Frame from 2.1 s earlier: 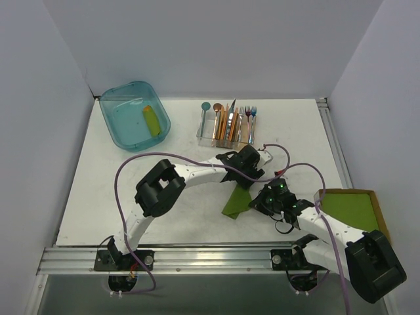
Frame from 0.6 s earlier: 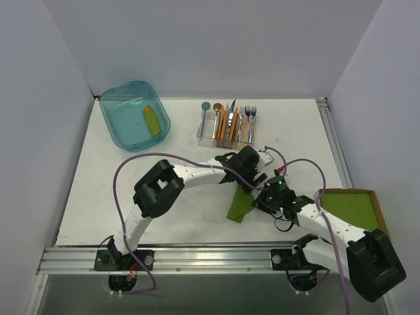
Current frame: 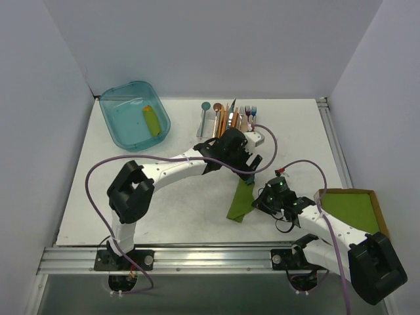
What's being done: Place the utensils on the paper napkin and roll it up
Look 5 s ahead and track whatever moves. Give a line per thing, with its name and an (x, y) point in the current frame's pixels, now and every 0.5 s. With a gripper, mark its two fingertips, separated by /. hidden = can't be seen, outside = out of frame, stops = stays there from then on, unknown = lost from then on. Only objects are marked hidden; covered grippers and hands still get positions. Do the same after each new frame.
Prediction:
robot's left gripper: (240, 161)/(254, 175) (231, 180)/(245, 193) (230, 187)/(244, 200) (232, 188)/(246, 201) (231, 187)/(246, 199) (231, 185)/(245, 196) (238, 191)/(247, 199) (238, 192)/(247, 199) (238, 193)/(247, 200) (238, 194)/(246, 200) (231, 193)/(244, 203)
robot's right gripper: (253, 205)/(253, 205) (254, 205)/(254, 205) (255, 206)/(255, 206) (255, 202)/(260, 204) (252, 191)/(259, 194) (248, 188)/(255, 190) (255, 182)/(262, 185) (250, 186)/(258, 189) (245, 187)/(251, 189) (246, 189)/(249, 190) (247, 190)/(247, 190)

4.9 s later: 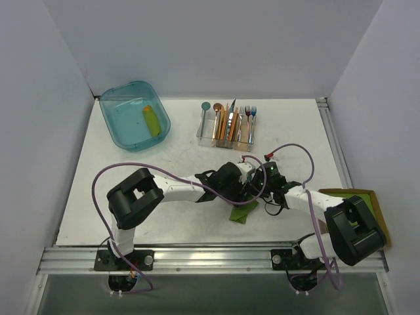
green napkin roll with utensils: (243, 200) (242, 199) (240, 197) (240, 197) (240, 194) (241, 192) (240, 191) (238, 191) (237, 190) stops
robot's left gripper: (235, 193)/(246, 202) (205, 183)/(224, 191) (194, 180)/(213, 186) (199, 181)/(216, 188) (206, 183)/(221, 191) (219, 185)/(230, 194) (227, 181)/(236, 191) (234, 179)/(239, 191) (235, 183)/(238, 192) (235, 185)/(237, 191) (232, 184)/(234, 190)
robot's right gripper: (247, 190)/(247, 190) (246, 189)/(246, 189) (244, 182)/(244, 182) (244, 184)/(244, 184) (242, 181)/(242, 181) (240, 179)/(240, 179) (238, 181)/(238, 181) (236, 181)/(236, 181) (234, 178)/(234, 178) stops

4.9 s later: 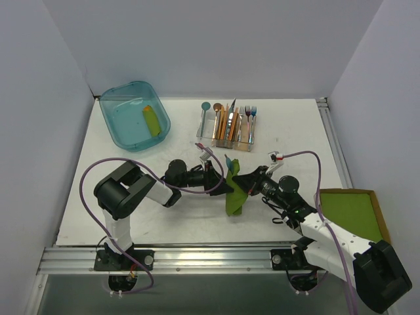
green napkin roll with utensils: (235, 188) (233, 188) (230, 188) (229, 188) (229, 189) (229, 189) (230, 190) (229, 186) (227, 178) (225, 181) (224, 181)
robot's left gripper: (232, 184)/(234, 189) (231, 185)/(234, 192) (234, 182)/(236, 189) (234, 183)/(235, 188) (233, 185)/(234, 189) (233, 186)/(234, 189) (233, 187)/(234, 188) (232, 184)/(232, 185) (230, 173)/(231, 174) (228, 177)/(229, 177) (230, 178)/(231, 178)
robot's right gripper: (233, 178)/(233, 178) (232, 178)/(233, 178) (227, 179)/(227, 179) (227, 178)/(227, 178) (228, 178)/(228, 178) (228, 178)/(228, 178) (229, 178)/(229, 178) (234, 178)/(240, 178) (230, 186)/(236, 185) (228, 184)/(234, 182) (226, 183)/(232, 181)

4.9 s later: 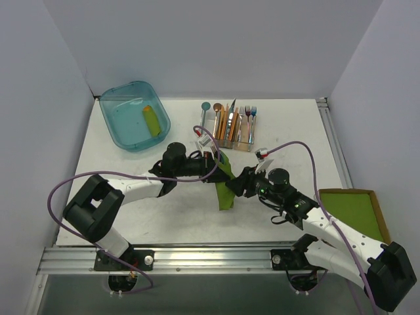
robot's left gripper: (230, 178)/(231, 178) (229, 178)/(230, 178) (229, 177)/(229, 178) (228, 177)/(229, 178) (228, 177)/(229, 177) (225, 175)/(227, 177) (224, 172)/(227, 177) (224, 171)/(226, 177) (224, 170)/(225, 174) stops
robot's right gripper: (227, 183)/(232, 182) (226, 183)/(232, 181) (225, 182)/(231, 180) (224, 183)/(229, 180) (223, 183)/(223, 183) (222, 186)/(222, 186) (221, 185)/(221, 185) (219, 182)/(219, 182) (218, 185)/(218, 185) (220, 186)/(220, 185) (219, 186)/(222, 183)

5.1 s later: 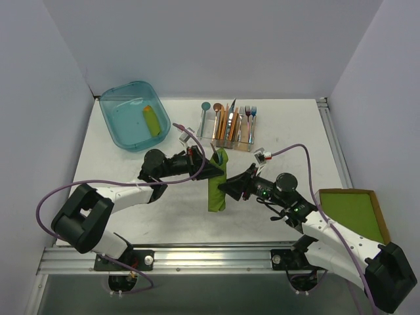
green napkin roll with utensils: (217, 180) (217, 181) (219, 183) (220, 183) (215, 171) (212, 166) (212, 165) (212, 164) (211, 163) (208, 161) (184, 142)
robot's left gripper: (224, 171)/(224, 172) (224, 173)/(224, 173) (226, 174)/(226, 175) (225, 170)/(224, 177) (222, 175)/(222, 184) (225, 176)/(225, 182) (223, 171)/(223, 175) (224, 172)/(224, 173) (224, 171)/(224, 172) (220, 172)/(221, 172) (196, 150)/(197, 150)
robot's right gripper: (219, 186)/(222, 183) (217, 186)/(219, 182) (216, 183)/(216, 183) (216, 183)/(216, 183) (212, 169)/(213, 168) (209, 166)/(209, 165) (209, 166)/(209, 165) (209, 164)/(209, 163) (207, 164)/(209, 161) (207, 160)/(212, 153) (221, 147)/(228, 142)

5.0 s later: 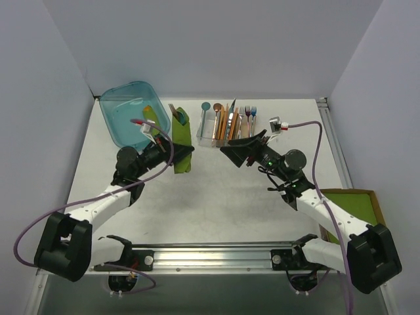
green napkin roll with utensils: (182, 140) (144, 109) (137, 110) (138, 119) (139, 123) stops
robot's left gripper: (193, 147)/(194, 147) (155, 113)/(156, 112) (146, 109)/(147, 108) (146, 123)/(147, 122) (148, 126)/(148, 125) (148, 128)/(149, 126) (146, 130)/(149, 126) (144, 132)/(149, 125) (142, 134)/(147, 127) (142, 136)/(150, 128) (134, 141)/(147, 130)
robot's right gripper: (221, 148)/(228, 142) (222, 154)/(231, 148) stops

